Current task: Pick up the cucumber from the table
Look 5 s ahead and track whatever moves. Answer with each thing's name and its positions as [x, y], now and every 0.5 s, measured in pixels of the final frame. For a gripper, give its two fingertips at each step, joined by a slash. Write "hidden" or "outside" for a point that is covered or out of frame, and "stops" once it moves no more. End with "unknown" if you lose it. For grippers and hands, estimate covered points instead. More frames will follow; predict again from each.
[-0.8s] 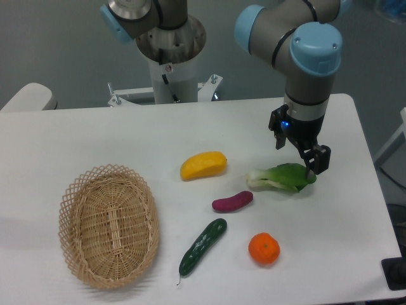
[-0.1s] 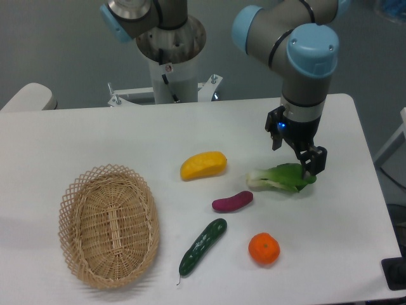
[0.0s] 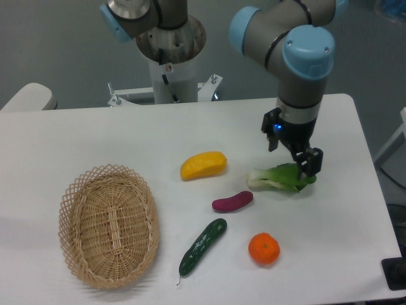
dark green cucumber: [203, 247] [203, 247] [203, 247] [203, 247] [203, 247] [203, 247] [203, 247] [203, 248] [208, 248] [228, 234] [262, 202]
gripper: [302, 176]/[276, 150] [249, 197]/[220, 173] [214, 214]/[184, 193] [220, 231]/[191, 210] [222, 237]/[193, 217] [224, 245]/[196, 225] [222, 245]/[193, 226] [214, 243]/[200, 234] [215, 244]/[207, 239] [243, 235]/[235, 230] [271, 195]/[263, 188]

